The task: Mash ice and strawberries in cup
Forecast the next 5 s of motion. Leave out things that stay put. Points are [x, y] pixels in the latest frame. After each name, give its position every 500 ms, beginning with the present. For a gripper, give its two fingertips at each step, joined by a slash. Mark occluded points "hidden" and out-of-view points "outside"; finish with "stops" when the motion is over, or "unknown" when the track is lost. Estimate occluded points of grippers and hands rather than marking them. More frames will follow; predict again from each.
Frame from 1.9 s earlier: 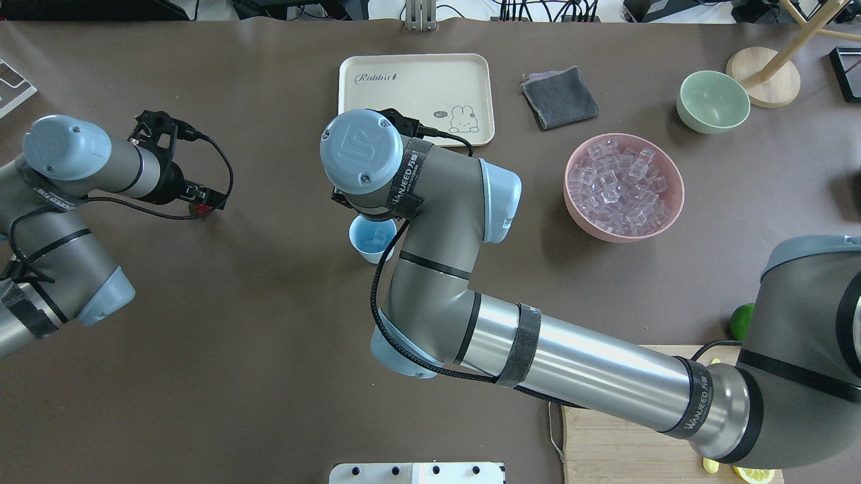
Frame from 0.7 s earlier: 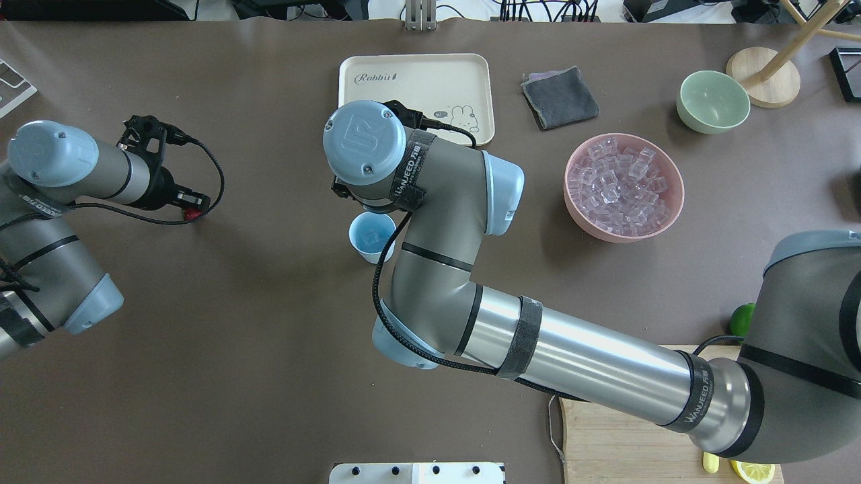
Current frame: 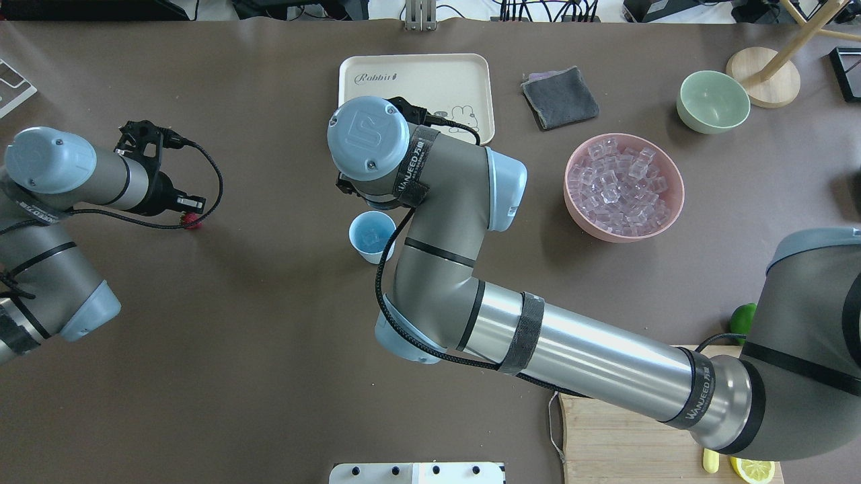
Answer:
red strawberry: [191, 219] [192, 223] [192, 227] hidden hidden hidden hidden hidden [358, 210] [363, 218] [370, 226]
robot's left gripper: [196, 207]/[200, 207] [198, 206]/[200, 207] [173, 203]/[210, 212] [163, 213]/[206, 223] [183, 223]/[212, 228] [188, 224]/[210, 228] [201, 218]/[218, 221] [262, 185]/[281, 188] [336, 202]/[356, 204] [350, 216]/[370, 219] [356, 222]/[375, 225]
robot's right gripper: [370, 195]/[414, 204] [372, 194]/[415, 204] [373, 194]/[416, 204] [374, 195]/[416, 205] [375, 196]/[417, 206] [374, 197]/[416, 207] [380, 192]/[423, 202] [490, 154]/[535, 162] [668, 154]/[713, 153] [798, 186]/[839, 182] outside

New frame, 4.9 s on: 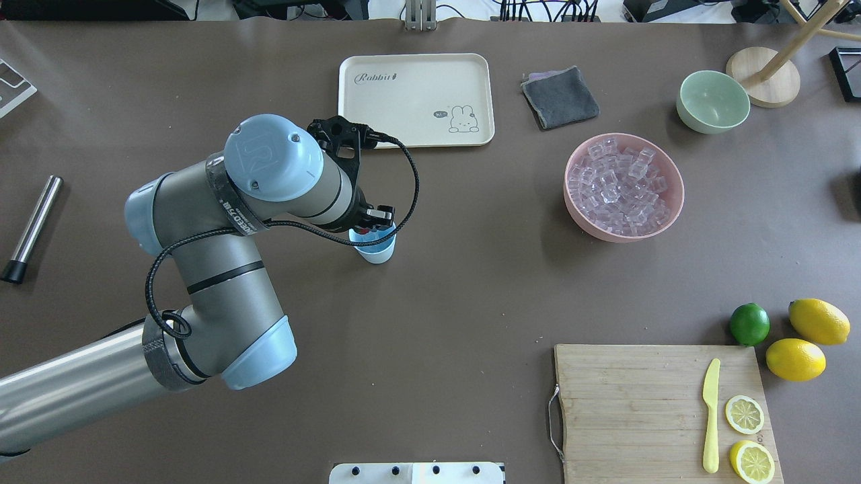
red strawberry: [369, 226] [374, 227] [379, 237] [382, 243] stops
robot's left gripper: [355, 222]/[374, 225] [364, 220]/[383, 223] [354, 215]/[393, 221] [254, 164]/[304, 172] [72, 135]/[125, 142] [7, 180]/[57, 187] outside/[47, 199] [2, 198]/[50, 204] [10, 203]/[53, 210] [32, 212]/[52, 214] [47, 205]/[61, 207]

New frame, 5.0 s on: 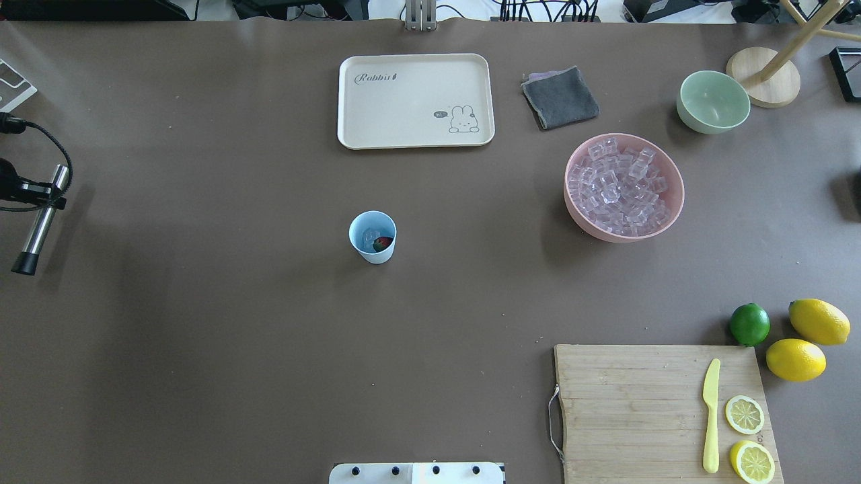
steel muddler with black tip: [43, 219] [102, 148] [162, 77] [338, 74] [390, 130] [395, 162] [388, 172] [383, 173] [387, 135] [377, 149] [381, 147]
robot's left gripper: [48, 201]/[62, 202] [61, 114]/[76, 114] [124, 36]/[142, 36] [326, 51]/[344, 52] [386, 105]/[404, 108] [390, 139]/[407, 143] [385, 145]/[402, 149] [380, 152]/[396, 156] [384, 111]/[401, 117] [374, 124]/[390, 129] [383, 129]/[399, 134]

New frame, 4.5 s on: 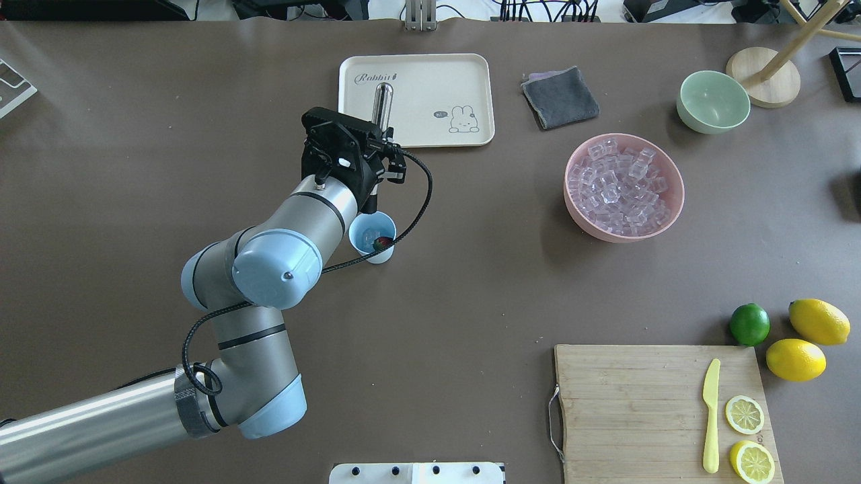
steel muddler with black tip: [377, 149] [381, 147] [387, 159] [381, 194] [383, 191] [300, 126] [118, 124] hidden hidden hidden [0, 231]
robot's left gripper: [374, 124]/[390, 129] [383, 129]/[399, 135] [385, 135]/[401, 141] [380, 169]/[395, 174] [383, 170]/[398, 176] [303, 96]/[320, 102] [119, 103]/[134, 109] outside outside outside outside
robot's right gripper: outside outside outside outside outside outside outside [829, 128]/outside [809, 134]/[858, 130] [805, 143]/[854, 138] [810, 151]/[859, 147]

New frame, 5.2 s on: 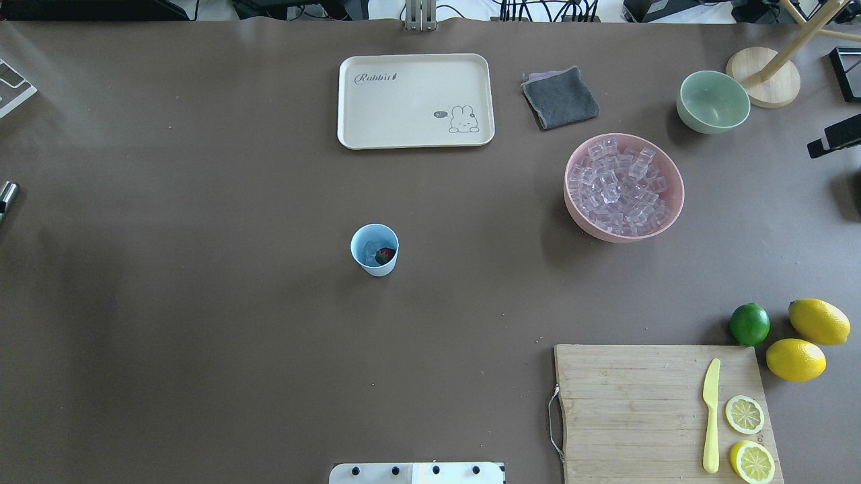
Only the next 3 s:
robot's left gripper: outside/[0, 207] outside outside outside outside outside outside
robot's right gripper: [811, 152]/[860, 148] [820, 150]/outside [857, 156]/outside [846, 185]/outside outside outside outside

